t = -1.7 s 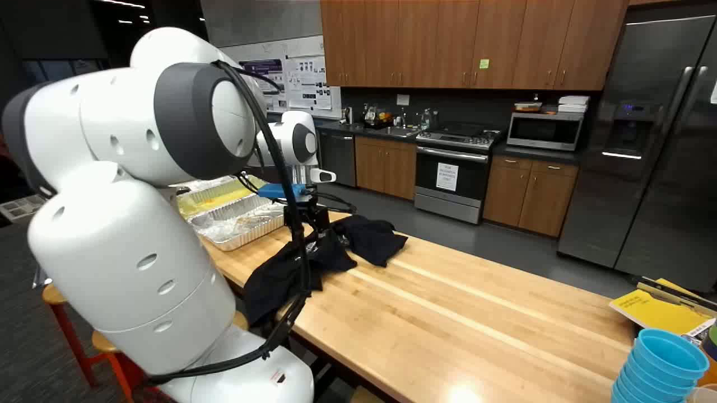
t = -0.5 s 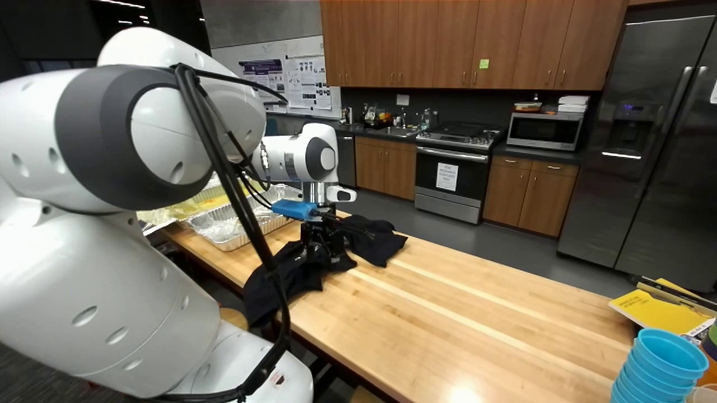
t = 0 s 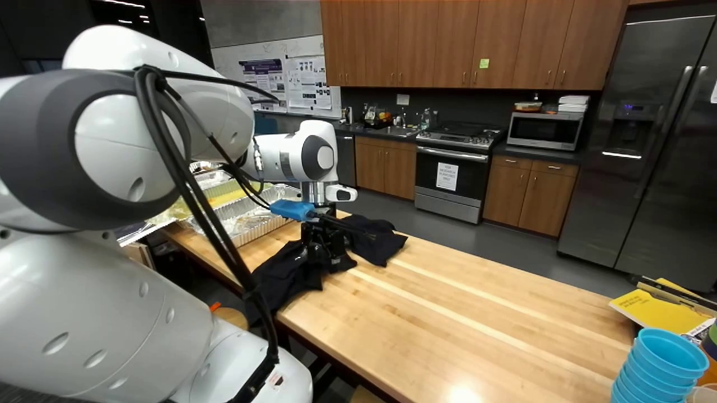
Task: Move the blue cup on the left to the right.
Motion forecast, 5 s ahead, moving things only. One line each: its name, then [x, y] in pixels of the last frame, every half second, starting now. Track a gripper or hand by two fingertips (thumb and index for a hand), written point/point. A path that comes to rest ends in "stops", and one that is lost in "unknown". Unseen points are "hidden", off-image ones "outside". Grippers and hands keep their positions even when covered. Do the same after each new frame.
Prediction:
short stack of blue cups: [661, 372] [661, 372] [661, 372] [661, 372] [661, 372] [662, 371] [671, 365] [651, 351] [632, 337] [616, 326] hidden
human hand: outside outside outside outside outside outside [706, 392]/[629, 347] [688, 366]/[611, 327] [670, 341]/[594, 306] [670, 337]/[611, 304] [714, 387]/[701, 350]

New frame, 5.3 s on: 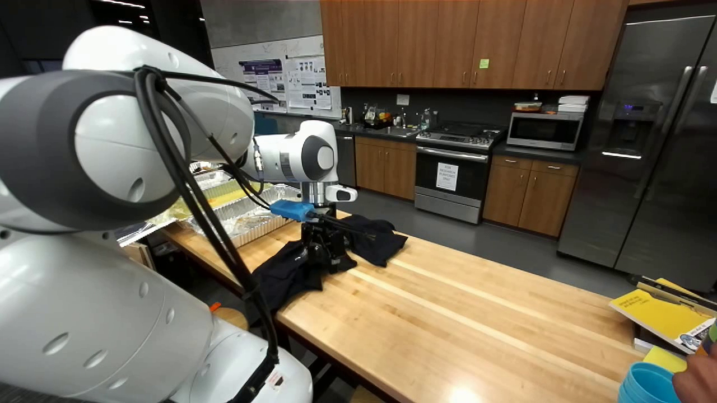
short stack of blue cups: hidden [532, 377] [538, 362] [545, 346] [547, 340] stops
human hand: [714, 387]/[697, 355] [576, 386]/[511, 343] [567, 374]/[506, 324] [567, 360]/[515, 304] [668, 339]/[659, 305] [493, 301]/[469, 285] outside outside outside outside outside

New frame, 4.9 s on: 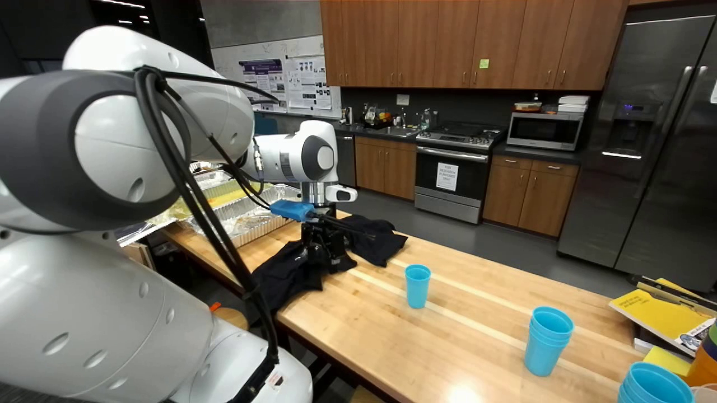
gripper: [334, 274]/[314, 264] [334, 274]/[314, 264] [333, 273]/[314, 264] [338, 263]/[325, 251] [351, 258]/[339, 244] [368, 265]/[358, 249] [384, 264]/[373, 248] [384, 264]/[374, 248] [384, 264]/[374, 248] [438, 274]/[418, 260] [514, 286]/[475, 274]

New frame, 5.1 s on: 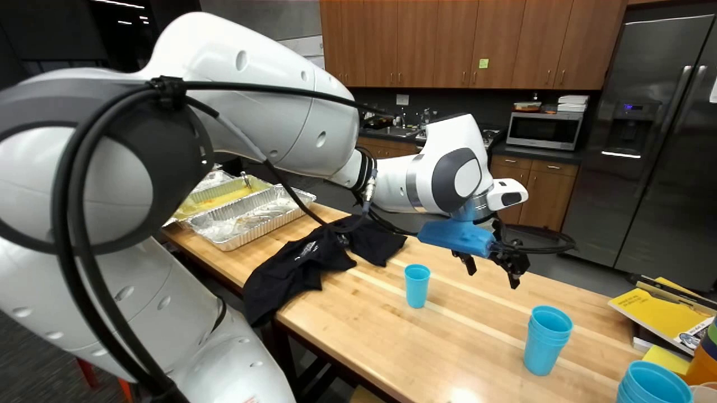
gripper: [515, 286]/[476, 274] [510, 278]/[471, 267] [470, 257]/[437, 249] [435, 246]/[406, 241] [436, 247]/[407, 241] [443, 250]/[414, 243] [435, 257]/[407, 251] [423, 254]/[395, 250] [423, 258]/[396, 253] [421, 259]/[394, 256] [419, 263]/[393, 258]

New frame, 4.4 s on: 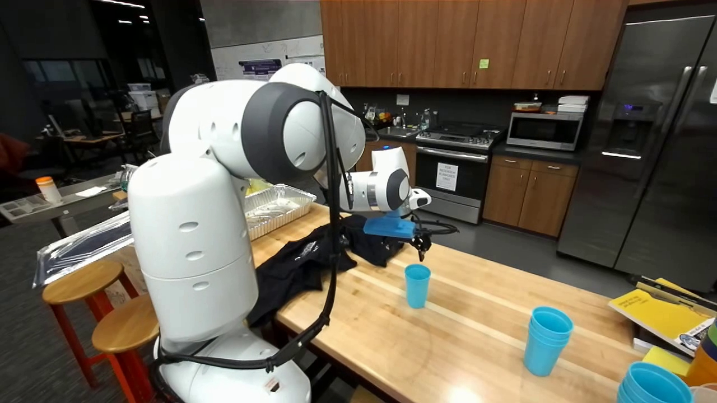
single blue cup: [417, 285] [417, 285] [417, 285] [417, 285] [417, 285] [417, 285] [417, 285] [420, 282] [432, 274] [452, 280] [460, 291]
gripper: [421, 260]/[395, 255] [419, 261]/[393, 257] [419, 264]/[393, 259] [418, 268]/[393, 263] [419, 272]/[394, 266] [412, 274]/[401, 271] [407, 273]/[406, 273] [410, 269]/[408, 269] [423, 262]/[422, 262] [442, 267]/[440, 266] [450, 278]/[448, 277]

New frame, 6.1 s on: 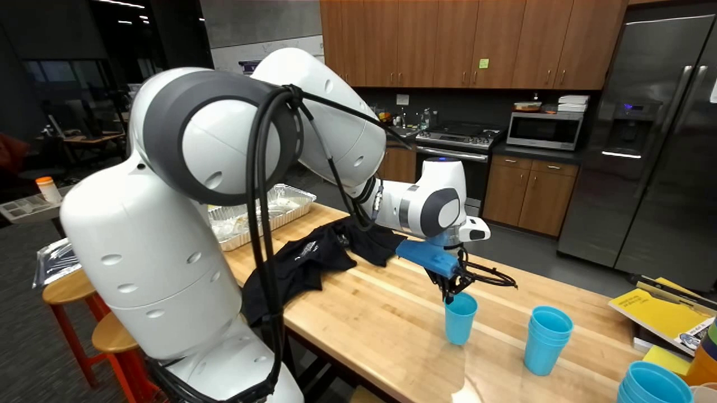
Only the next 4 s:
gripper: [449, 302]/[448, 302] [446, 308]/[445, 307] [450, 313]/[437, 305] [455, 310]/[428, 296] [455, 309]/[426, 294] [425, 267]/[400, 257] [362, 239]/[343, 232] stops

